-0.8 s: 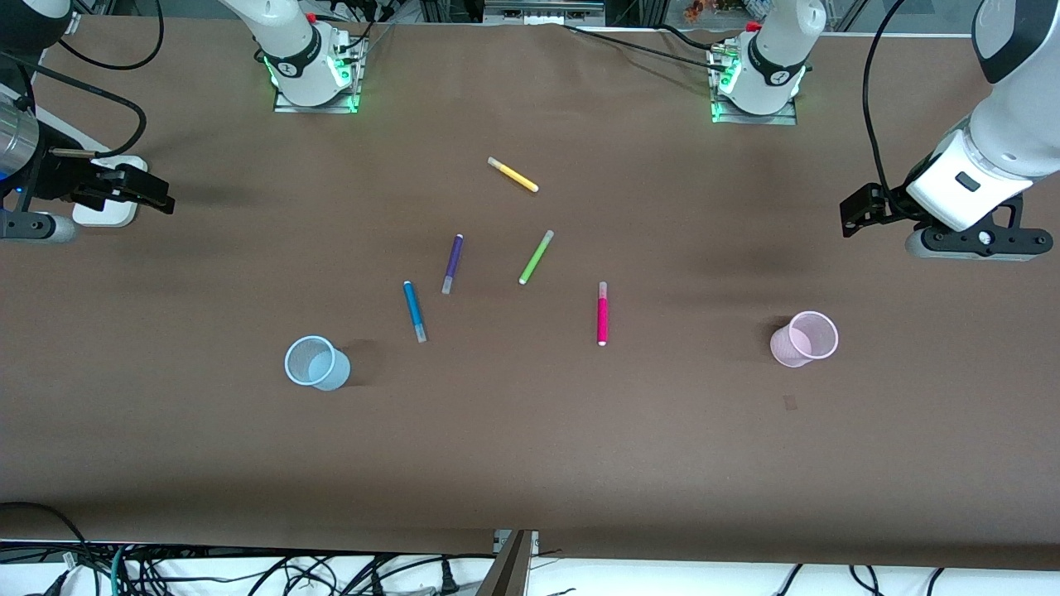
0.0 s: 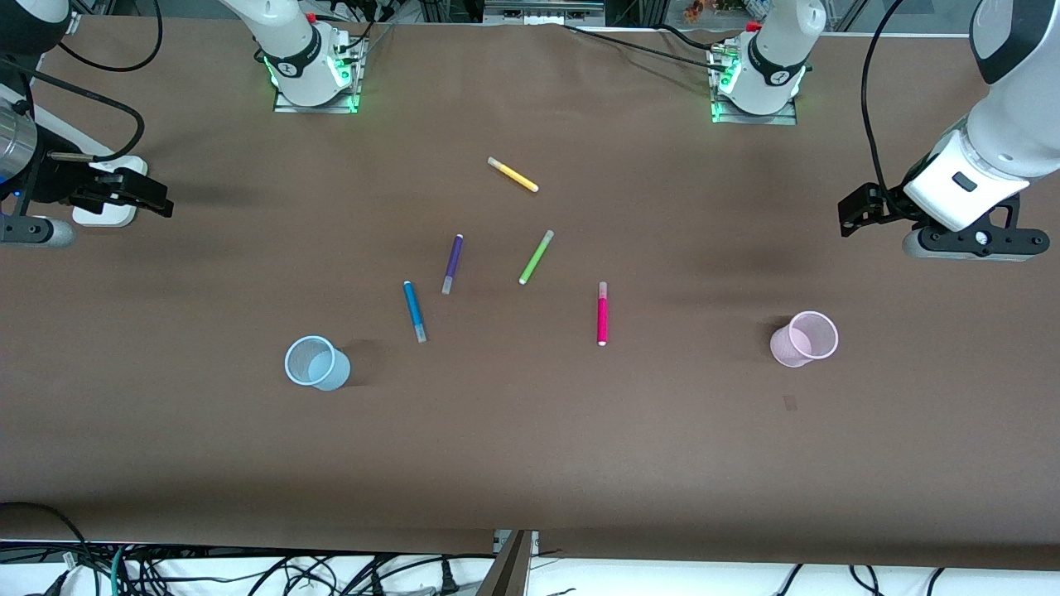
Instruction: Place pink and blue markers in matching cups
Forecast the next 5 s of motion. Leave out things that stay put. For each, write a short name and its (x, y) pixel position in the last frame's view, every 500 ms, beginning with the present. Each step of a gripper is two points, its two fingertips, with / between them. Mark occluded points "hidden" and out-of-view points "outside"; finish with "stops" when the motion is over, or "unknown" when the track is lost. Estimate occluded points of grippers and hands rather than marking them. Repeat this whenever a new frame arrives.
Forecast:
blue marker: (414, 311) (414, 311) (414, 311) (414, 311) (414, 311) (414, 311) hidden hidden (348, 349) (309, 367) (309, 373)
pink marker: (603, 313) (603, 313) (603, 313) (603, 313) (603, 313) (603, 313) (643, 310) (740, 313) (826, 320) hidden hidden
robot's left gripper: (844, 231)/(910, 233) (810, 232)/(872, 237) (701, 293)/(751, 300) (599, 288)/(643, 291) (587, 293)/(626, 300) (600, 300)/(608, 302) (627, 297)/(635, 298) (759, 279)/(769, 283) (870, 299)/(878, 306) (844, 301)/(853, 311) (832, 296)/(869, 331)
robot's right gripper: (104, 209)/(168, 212) (192, 249)/(253, 244) (311, 313)/(362, 302) (372, 336)/(416, 324) (390, 335)/(432, 323) (404, 332)/(430, 324) (416, 335)/(424, 332) (399, 361)/(408, 356) (357, 367)/(363, 359) (320, 382)/(324, 373) (323, 385)/(327, 376)

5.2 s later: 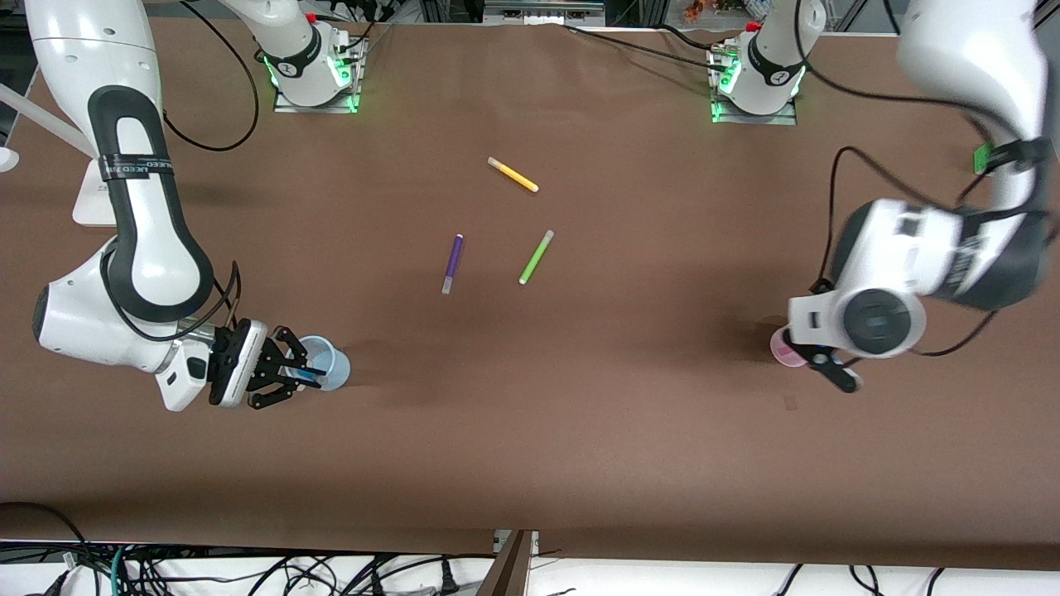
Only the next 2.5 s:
robot's left gripper: (833, 297)/(879, 332) (879, 296)/(941, 321) (920, 250)/(995, 259) (898, 233)/(968, 235) (895, 233)/(964, 235) (891, 229)/(960, 231)
robot's right gripper: (320, 384)/(323, 375) (288, 390)/(311, 355) (241, 353)/(287, 330) (203, 301)/(256, 294) (125, 253)/(187, 248) (111, 193)/(174, 188)

